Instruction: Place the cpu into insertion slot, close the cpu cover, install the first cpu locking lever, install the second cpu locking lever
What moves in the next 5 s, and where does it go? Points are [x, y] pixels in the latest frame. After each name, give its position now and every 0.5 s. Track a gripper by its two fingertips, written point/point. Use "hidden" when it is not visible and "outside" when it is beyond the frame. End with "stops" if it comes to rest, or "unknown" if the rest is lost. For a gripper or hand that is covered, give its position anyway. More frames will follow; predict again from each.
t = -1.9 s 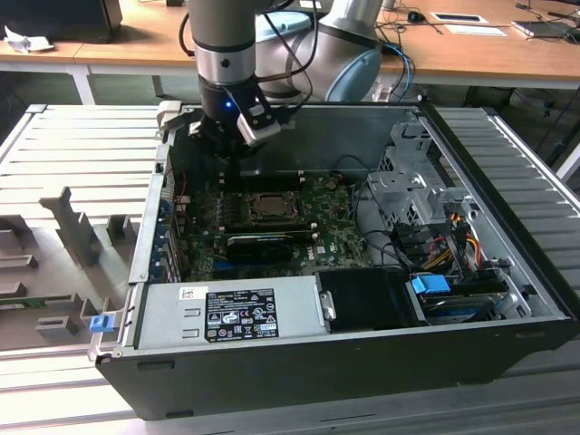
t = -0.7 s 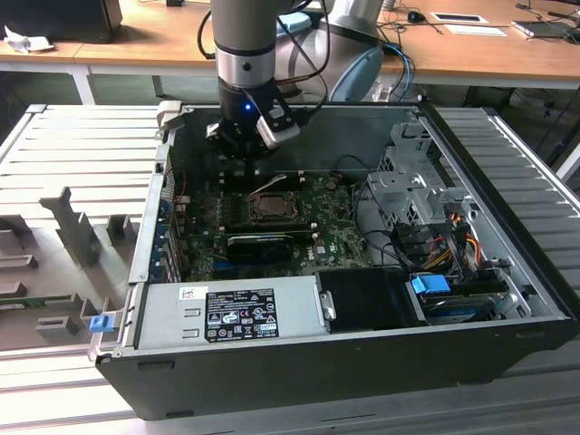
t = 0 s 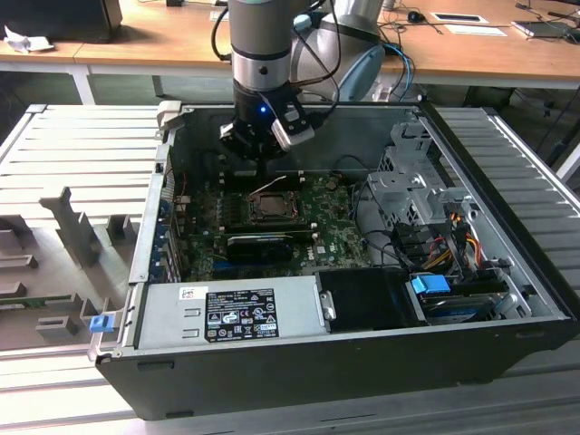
gripper: [268, 183]/[268, 183] [269, 187]/[269, 187] [272, 189]/[271, 189] [276, 190]/[276, 190] [280, 191]/[280, 191] [282, 192]/[282, 192] [287, 197]/[287, 197] [287, 198]/[287, 198] [287, 199]/[287, 199] [288, 196]/[287, 196] [288, 192]/[288, 192]

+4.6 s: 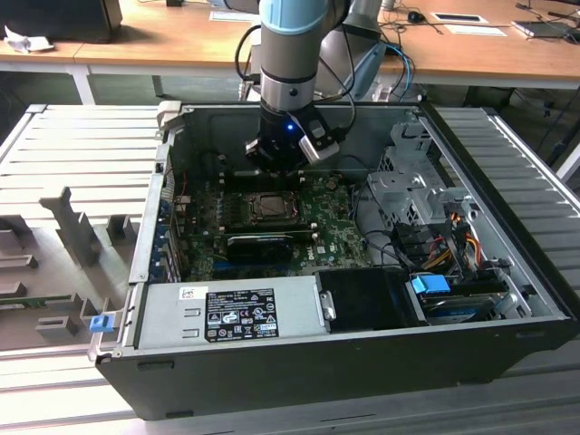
second metal CPU locking lever: [300, 205] [300, 205] [300, 205] [300, 205] [300, 205] [300, 205] [300, 205] [300, 205] [297, 206] [289, 208] [280, 210]
gripper: [288, 195]/[288, 195] [288, 193]/[288, 193] [289, 195]/[289, 195] [289, 196]/[289, 196] [290, 200]/[289, 200] [290, 201]/[290, 201] [290, 200]/[290, 200] [292, 198]/[291, 198] [293, 204]/[292, 204] [293, 203]/[293, 203] [294, 208]/[294, 208]

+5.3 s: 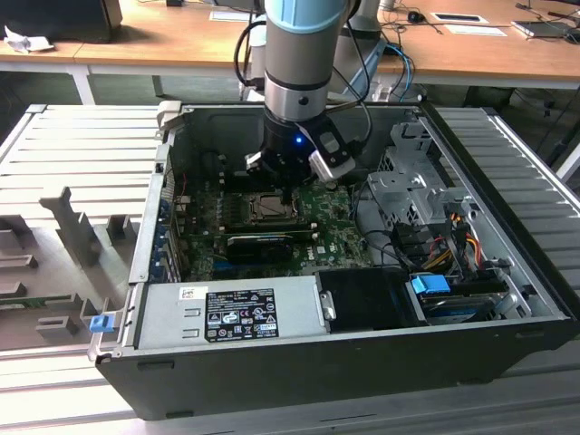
gripper: [294, 213]/[294, 213] [295, 219]/[295, 219] [287, 221]/[287, 222] [271, 224]/[271, 224] [268, 229]/[268, 229] [265, 231]/[265, 231] [262, 231]/[262, 231] [259, 232]/[259, 232] stops

